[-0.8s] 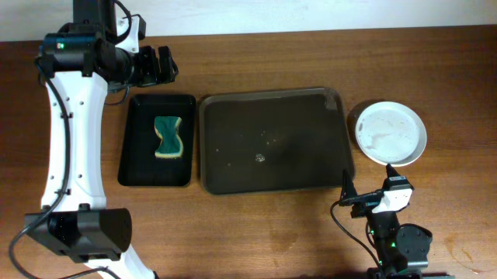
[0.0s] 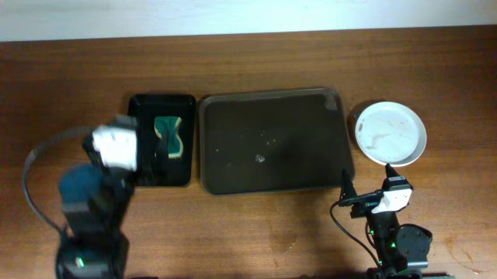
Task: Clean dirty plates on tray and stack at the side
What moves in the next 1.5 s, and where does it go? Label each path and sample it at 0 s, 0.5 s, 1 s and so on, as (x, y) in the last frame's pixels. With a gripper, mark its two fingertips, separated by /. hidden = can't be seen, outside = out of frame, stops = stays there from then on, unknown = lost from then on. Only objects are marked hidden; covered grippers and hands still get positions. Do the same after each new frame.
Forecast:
robot's left gripper: (114, 118)/(163, 126) (133, 174)/(176, 182) stops

